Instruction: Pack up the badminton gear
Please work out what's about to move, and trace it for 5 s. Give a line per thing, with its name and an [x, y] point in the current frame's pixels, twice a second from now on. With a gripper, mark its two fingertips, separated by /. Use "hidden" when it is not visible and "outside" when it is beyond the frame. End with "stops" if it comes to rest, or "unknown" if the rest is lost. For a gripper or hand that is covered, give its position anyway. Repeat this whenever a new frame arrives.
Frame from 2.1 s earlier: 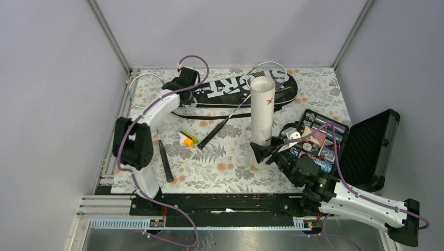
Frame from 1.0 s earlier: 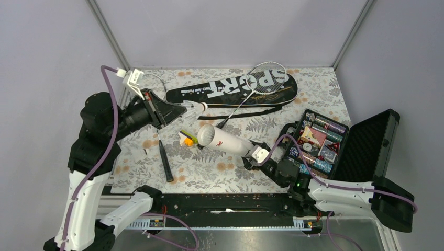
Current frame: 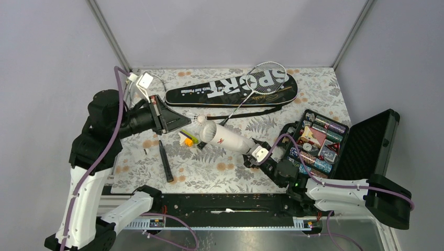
white shuttlecock tube: [227, 139] [227, 139] [227, 139] [227, 139] [227, 139] [227, 139] [227, 138] [228, 137] [229, 135] [232, 133] [234, 132]
white shuttlecock: [196, 121] [200, 124] [204, 127] [207, 129] [207, 129] [207, 130] [208, 129] [209, 128] [210, 126] [215, 123] [218, 119]
robot's left gripper: [191, 120]/[191, 120] [191, 124]/[192, 124] [196, 129]/[200, 128] [198, 130]/[203, 130] [201, 132]/[209, 133] [191, 126]/[201, 128] [190, 124]/[202, 126] [185, 122]/[200, 125] [145, 113]/[168, 106] [135, 138]/[148, 126] [131, 149]/[139, 135]

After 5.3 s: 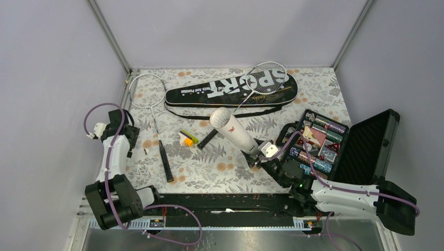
white shuttlecock tube: [234, 131] [234, 132] [233, 132] [232, 132] [224, 136] [218, 138] stops
white shuttlecock: [220, 118] [219, 118] [217, 119] [216, 119] [206, 126] [198, 129] hidden hidden hidden hidden hidden
white shuttlecock: [141, 153] [142, 145] [142, 137] [143, 130] [159, 112] [177, 118] [187, 113] [192, 119] [197, 126] [199, 126] [200, 128]
robot's left gripper: [129, 152]/[134, 137] [137, 151]/[142, 140] [143, 139]/[143, 138] [139, 126]/[139, 126] [158, 104]/[158, 104] [178, 112]/[178, 112] [188, 110]/[188, 110] [194, 117]/[195, 117] [187, 116]/[193, 117] [183, 119]/[194, 121] [192, 128]/[202, 129]

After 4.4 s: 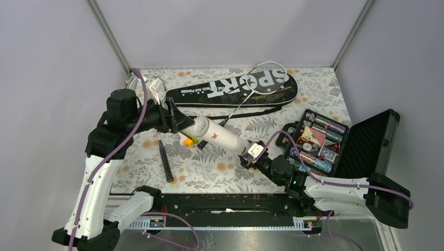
white shuttlecock tube: [219, 136] [221, 138] [223, 137] [228, 129] [260, 121] [278, 125] [281, 132] [283, 132] [281, 133] [267, 134] [241, 137]
white shuttlecock: [236, 157] [236, 157] [236, 157] [236, 157] [236, 157] [236, 157] [236, 157] [236, 157] [235, 156] [225, 150] [200, 136]
robot's left gripper: [183, 119]/[194, 121] [192, 128]/[202, 129] [191, 126]/[202, 127] [171, 116]/[186, 116] [184, 136]/[195, 134] [213, 150]/[223, 151] [230, 154]/[237, 155] [233, 159]/[238, 160] [232, 159]/[232, 159] [223, 148]/[223, 148] [190, 127]/[190, 127]
robot's right gripper: [237, 152]/[247, 141] [238, 154]/[247, 143] [239, 154]/[248, 143] [241, 150]/[252, 140] [255, 144]/[268, 137] [269, 151]/[282, 145] [272, 151]/[284, 145] [275, 152]/[288, 146] [275, 151]/[287, 146] [266, 152]/[278, 146] [249, 158]/[259, 148]

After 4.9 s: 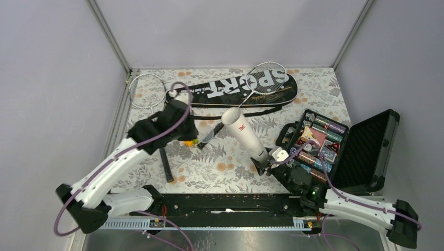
white shuttlecock tube: [245, 135] [232, 143] [223, 145] [223, 145] [224, 147] [222, 148] [221, 149] stops
robot's left gripper: [197, 132]/[197, 132] [188, 126]/[188, 126] [191, 134]/[191, 134] [193, 139]/[193, 139] [194, 140]/[194, 141] [196, 140]/[196, 140] [195, 142]/[195, 142] [193, 142]/[193, 142] [192, 142]/[192, 142] [185, 141]/[193, 143] [185, 142]/[193, 144]
robot's right gripper: [251, 157]/[262, 148] [242, 159]/[251, 147] [239, 157]/[247, 145] [238, 156]/[247, 144] [238, 157]/[247, 145] [238, 159]/[246, 147] [238, 159]/[246, 147] [238, 160]/[246, 147] stops

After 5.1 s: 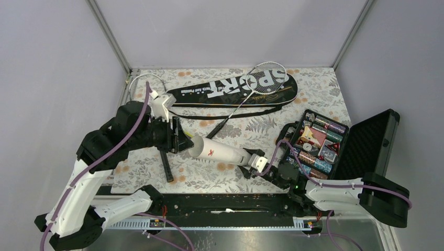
white shuttlecock tube: [219, 150] [216, 146] [206, 126] [214, 105] [227, 90] [246, 108] [257, 136] [261, 150] stops
robot's left gripper: [185, 142]/[193, 144] [181, 137]/[192, 140] [171, 125]/[186, 131] [150, 114]/[166, 114] [163, 122]/[185, 121] [155, 128]/[178, 133] [154, 136]/[176, 141] [154, 135]/[176, 139] [169, 131]/[190, 136] [195, 129]/[209, 134] [203, 136]/[213, 140]
robot's right gripper: [235, 161]/[242, 148] [230, 154]/[237, 140] [220, 130]/[230, 118] [218, 109]/[231, 101] [234, 113]/[247, 108] [237, 131]/[250, 131] [246, 150]/[257, 157] [250, 154]/[261, 164] [252, 148]/[267, 160] [261, 143]/[274, 149] [258, 141]/[271, 144]

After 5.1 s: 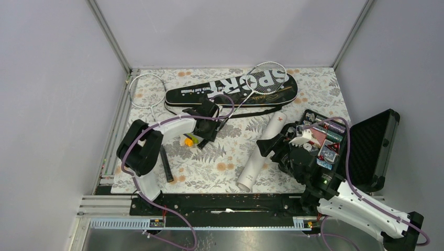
white badminton racket with black grip: [246, 101] [245, 101] [244, 103] [243, 104] [241, 104] [241, 97] [248, 98] [266, 100] [278, 97] [278, 98] [276, 111]
robot's left gripper: [204, 137]/[213, 140] [210, 136]/[214, 138] [211, 141]/[214, 141] [211, 143]/[215, 144] [210, 145]/[214, 146] [206, 141]/[214, 143] [201, 122]/[212, 130] [204, 104]/[210, 113] [200, 98]/[204, 107] [202, 100]/[203, 100] [207, 89]/[207, 89]
robot's right gripper: [257, 141]/[270, 144] [253, 142]/[266, 144] [243, 126]/[255, 131] [227, 119]/[237, 126] [227, 120]/[227, 121] [228, 117]/[228, 117] [242, 123]/[242, 123] [260, 130]/[260, 130] [267, 129]/[267, 129] [267, 129]/[267, 129] [267, 138]/[267, 138]

